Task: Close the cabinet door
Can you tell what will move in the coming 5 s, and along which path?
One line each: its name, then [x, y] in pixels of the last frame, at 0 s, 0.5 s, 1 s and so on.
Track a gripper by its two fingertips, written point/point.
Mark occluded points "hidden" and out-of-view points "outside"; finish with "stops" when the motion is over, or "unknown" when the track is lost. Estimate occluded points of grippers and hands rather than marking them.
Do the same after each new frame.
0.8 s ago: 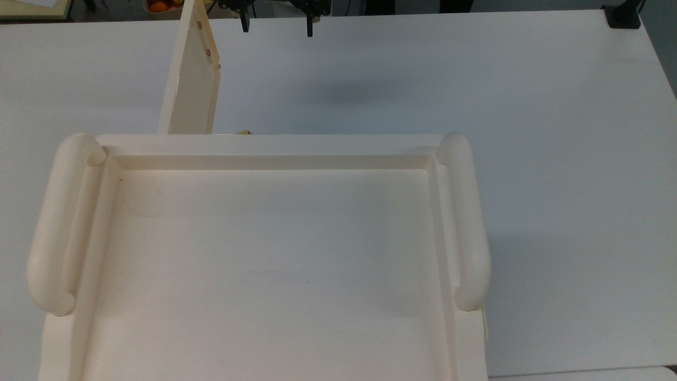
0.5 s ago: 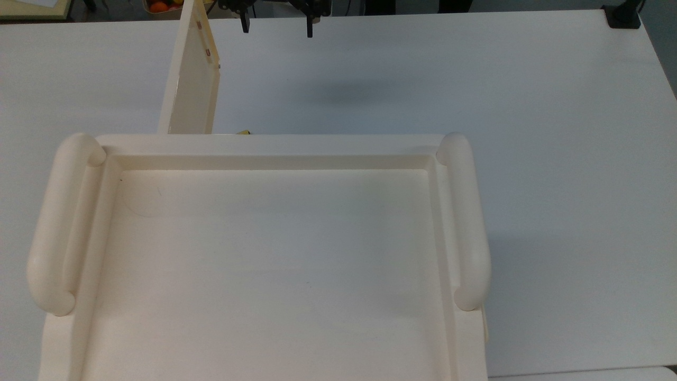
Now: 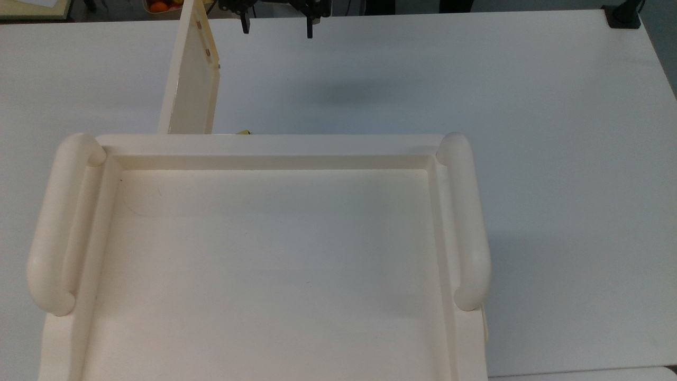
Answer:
cream wooden cabinet door: [191, 92] [191, 92] [191, 92] [191, 92] [191, 92] [191, 92] [191, 92] [274, 129] [293, 165] [295, 171] [295, 175]
gripper: [251, 34]/[309, 38] [268, 42]/[293, 43] [281, 44]/[282, 44] [274, 10]/[275, 10] outside [129, 6]/[129, 6] [179, 31]/[179, 31] [272, 66]/[273, 66] [275, 125]/[276, 125] [292, 158]/[293, 158] [295, 168]/[296, 168]

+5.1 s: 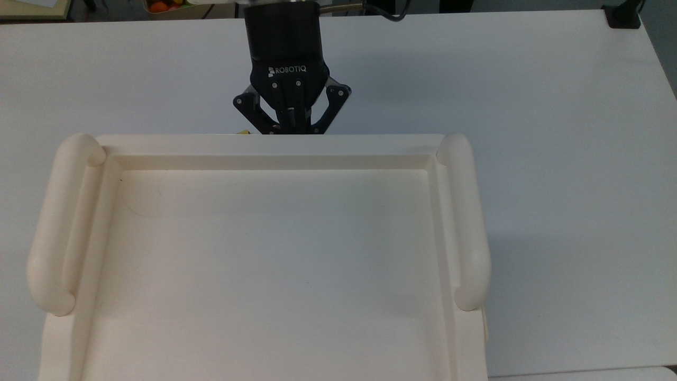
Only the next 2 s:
gripper: [300, 173]/[301, 173] [303, 181]/[303, 181] [295, 134]/[295, 134] [277, 55]/[278, 55] [265, 25]/[267, 25]

